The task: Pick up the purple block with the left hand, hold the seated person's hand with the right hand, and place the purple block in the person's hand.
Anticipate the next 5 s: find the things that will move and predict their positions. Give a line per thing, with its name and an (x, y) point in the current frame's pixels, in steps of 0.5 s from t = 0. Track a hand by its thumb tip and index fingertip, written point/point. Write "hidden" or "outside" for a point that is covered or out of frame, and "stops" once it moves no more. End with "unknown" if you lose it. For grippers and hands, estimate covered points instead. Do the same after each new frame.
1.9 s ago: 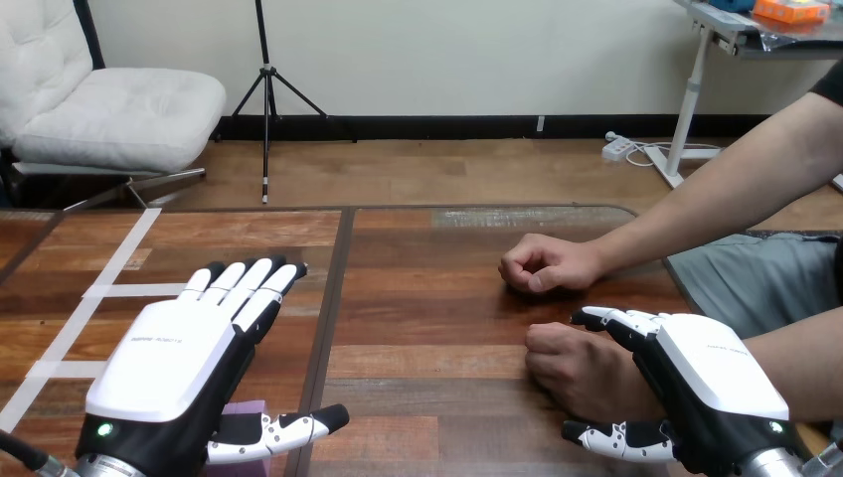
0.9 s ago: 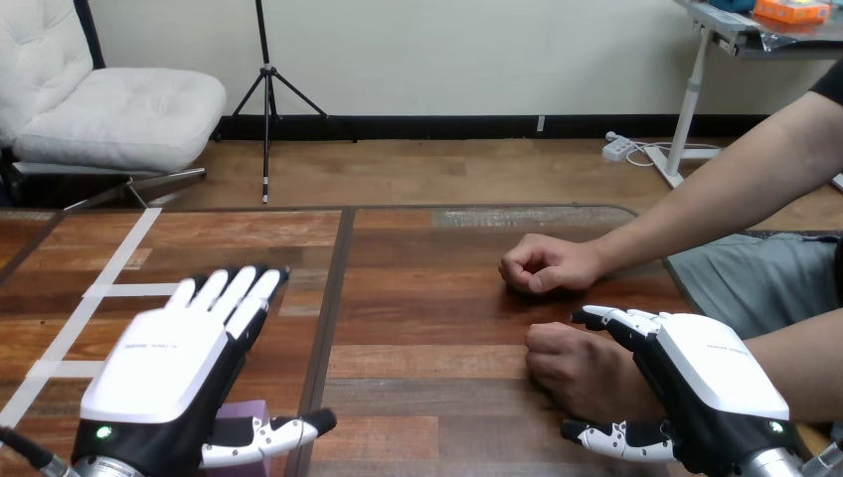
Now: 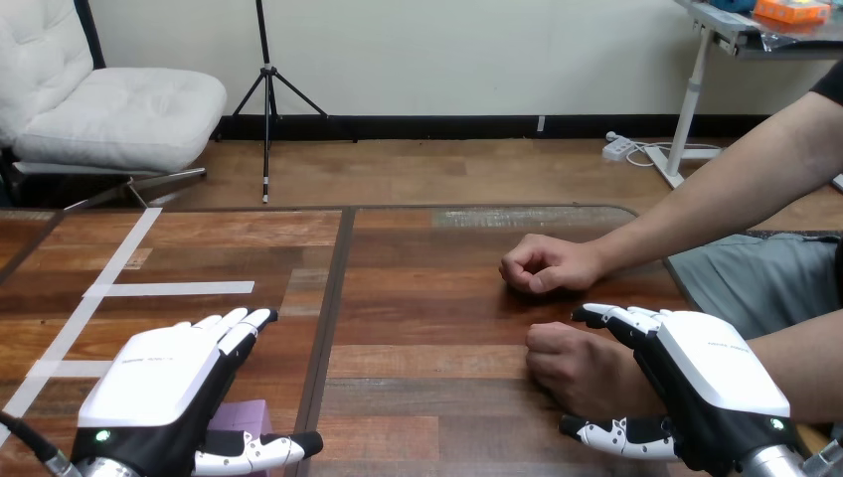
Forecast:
purple block: (240, 439) (240, 439) (240, 439) (240, 439) (240, 439) (240, 439) (240, 439) (231, 427) (223, 413) (221, 405) (221, 402)
left robot hand: (317, 443)/(275, 315) (315, 440)/(274, 320) (315, 451)/(275, 336) (316, 463)/(276, 351) (317, 469)/(278, 364) (313, 472)/(277, 369) (306, 473)/(273, 374) (304, 468)/(268, 378) (284, 437)/(257, 386) (280, 423)/(254, 383) (281, 419)/(254, 381)

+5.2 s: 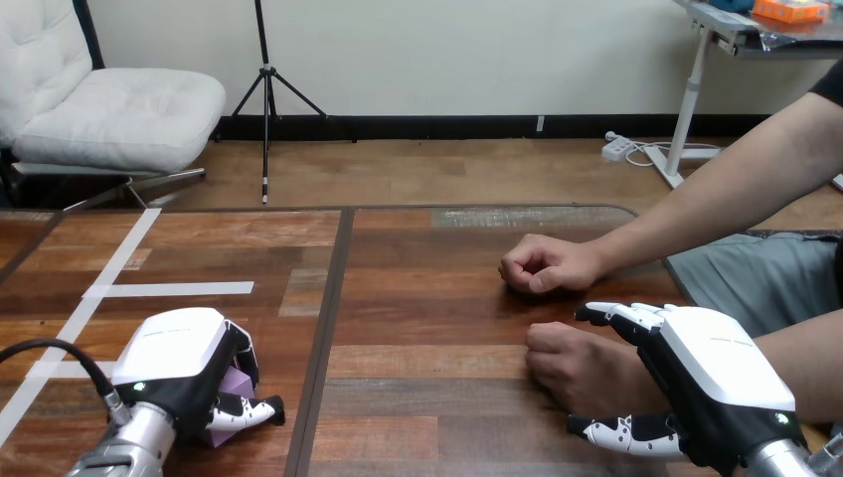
purple block: (221, 402) (244, 400) (266, 398) (285, 391) (286, 364) (292, 357) (309, 361) (311, 356) (311, 352) (317, 352) (321, 352)
left robot hand: (281, 418)/(254, 381) (305, 410)/(278, 374) (330, 403)/(301, 368) (350, 391)/(319, 355) (350, 364)/(313, 322) (349, 352)/(313, 313) (360, 352)/(327, 315) (361, 346)/(329, 309) (360, 340)/(328, 305) (367, 339)/(334, 304) (371, 339)/(338, 304)
right robot hand: (569, 423)/(577, 314) (569, 423)/(577, 314) (569, 423)/(577, 314) (568, 423)/(577, 313) (565, 422)/(577, 312) (565, 422)/(577, 312) (567, 422)/(578, 312) (571, 422)/(580, 312) (586, 423)/(595, 306) (623, 418)/(631, 300) (646, 414)/(660, 295)

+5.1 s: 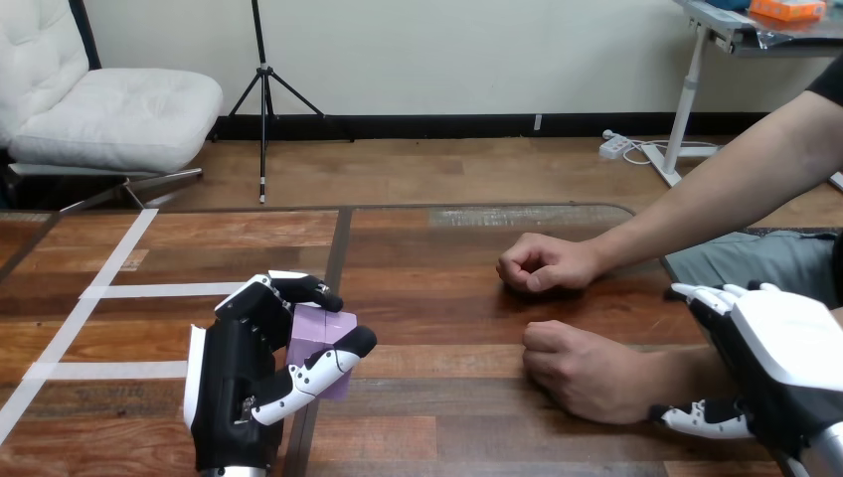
right robot hand: (651, 414)/(665, 294) (660, 420)/(666, 302) (663, 423)/(664, 304) (660, 436)/(645, 324) (653, 437)/(630, 330) (651, 442)/(621, 336) (657, 452)/(626, 343) (665, 459)/(638, 348) (669, 456)/(648, 348) (670, 455)/(653, 347) (676, 453)/(656, 347)

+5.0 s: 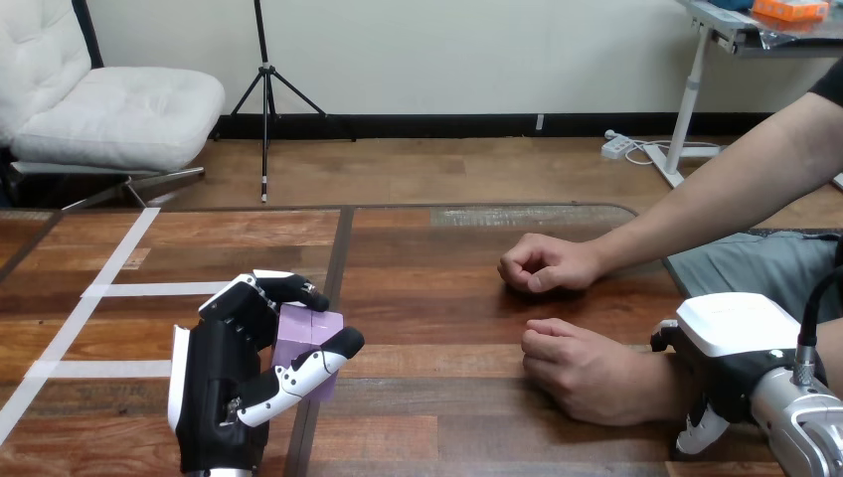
right robot hand: (676, 453)/(656, 347) (682, 449)/(661, 349) (681, 447)/(666, 350) (677, 444)/(666, 351) (671, 440)/(665, 353) (667, 437)/(666, 353) (665, 434)/(666, 352) (663, 430)/(665, 351) stops

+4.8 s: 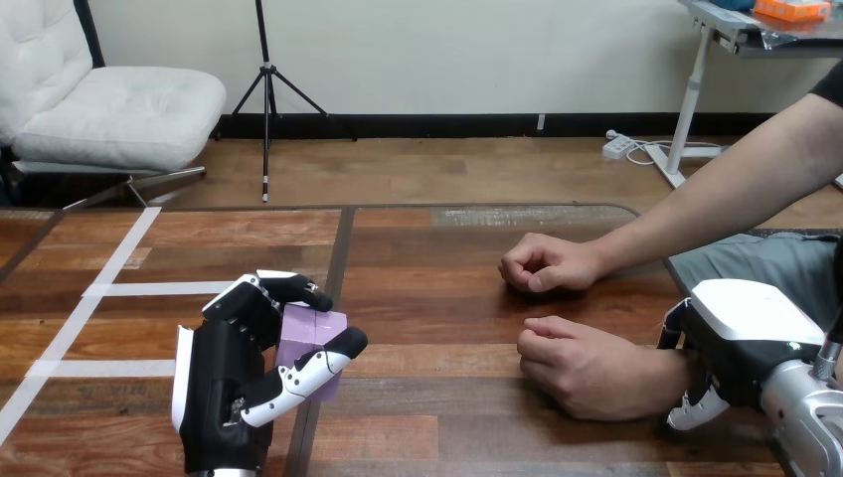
purple block: (311, 352) (311, 352) (314, 352) (316, 352) (319, 352) (327, 349) (343, 340) (362, 333) (373, 334) (386, 344) (399, 354)
left robot hand: (364, 337)/(329, 304) (364, 337)/(329, 304) (366, 337)/(332, 304) (369, 337)/(335, 304) (371, 339)/(337, 305) (378, 336)/(346, 302) (393, 330)/(363, 292) (412, 328)/(383, 285) (424, 322)/(395, 280) (443, 305)/(414, 263) (462, 288)/(432, 246)
right robot hand: (663, 426)/(664, 349) (661, 422)/(663, 348) (660, 418)/(661, 345) (656, 411)/(657, 341) (652, 394)/(653, 324) (646, 379)/(648, 305) (639, 369)/(640, 291) (633, 363)/(631, 286) (617, 358)/(612, 279) (604, 354)/(597, 277) (591, 351)/(583, 275)
human hand (nearer) on the right: (527, 321)/(528, 343) (526, 323)/(527, 343) (523, 323)/(524, 343) (514, 323)/(516, 341) (503, 306)/(490, 328) (497, 283)/(464, 322) (495, 261)/(443, 331) (499, 255)/(431, 359) (491, 265)/(426, 385) (477, 267)/(418, 395) (463, 268)/(410, 405)

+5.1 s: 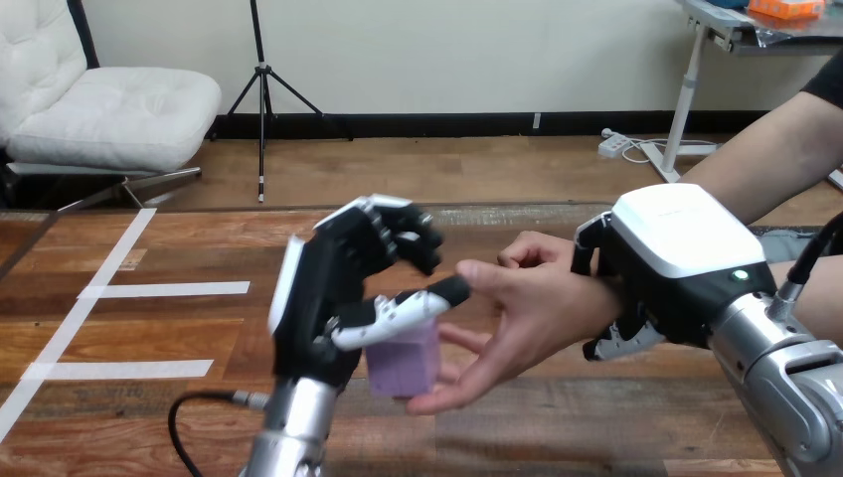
purple block: (402, 356) (420, 347) (434, 340) (437, 337) (437, 334) (438, 333) (440, 335) (443, 343) (449, 348) (454, 338) (450, 334)
left robot hand: (466, 285)/(436, 242) (504, 262)/(475, 216) (536, 259)/(509, 209) (546, 259)/(519, 207) (547, 257)/(520, 205) (548, 259)/(522, 205) (550, 264)/(526, 208) (555, 284)/(536, 215) (549, 318)/(542, 216) (523, 322)/(515, 191) (494, 342)/(484, 187)
right robot hand: (589, 350)/(580, 274) (579, 356)/(570, 281) (573, 356)/(563, 283) (571, 354)/(562, 282) (571, 353)/(564, 282) (576, 355)/(567, 282) (581, 359)/(568, 280) (582, 366)/(561, 275) (578, 373)/(562, 277) (552, 362)/(556, 258) (543, 318)/(568, 217)
human hand (nearer) on the right: (460, 269)/(408, 407) (437, 296)/(391, 378) (430, 304)/(393, 361) (430, 303)/(395, 356) (431, 302)/(396, 354) (432, 302)/(397, 353) (434, 304)/(398, 353) (436, 313)/(401, 362) (442, 321)/(407, 369) (448, 321)/(412, 367) (444, 324)/(417, 365)

